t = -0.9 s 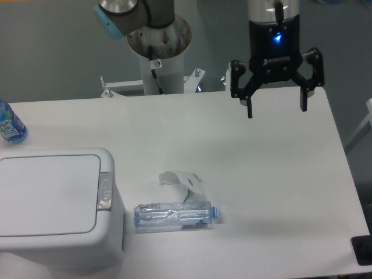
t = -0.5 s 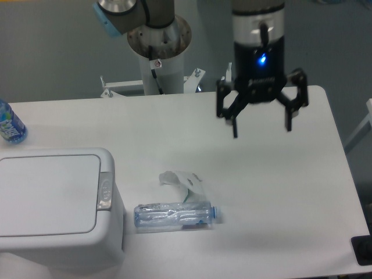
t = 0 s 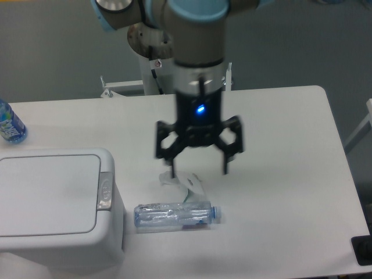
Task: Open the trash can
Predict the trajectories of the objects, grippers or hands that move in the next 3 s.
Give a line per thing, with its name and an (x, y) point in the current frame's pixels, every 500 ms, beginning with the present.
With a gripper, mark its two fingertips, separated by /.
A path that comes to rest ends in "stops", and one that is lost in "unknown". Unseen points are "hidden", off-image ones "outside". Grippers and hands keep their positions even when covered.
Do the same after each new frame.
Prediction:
white trash can lid: (48, 195) (48, 195) (48, 195) (48, 195) (28, 183) (2, 174) (2, 177)
gripper: (225, 172)/(177, 175) (176, 185)/(128, 187) (159, 193)/(112, 194) (155, 196)/(108, 197) (155, 198)/(109, 199) (155, 198)/(108, 199) (240, 161)/(190, 169)

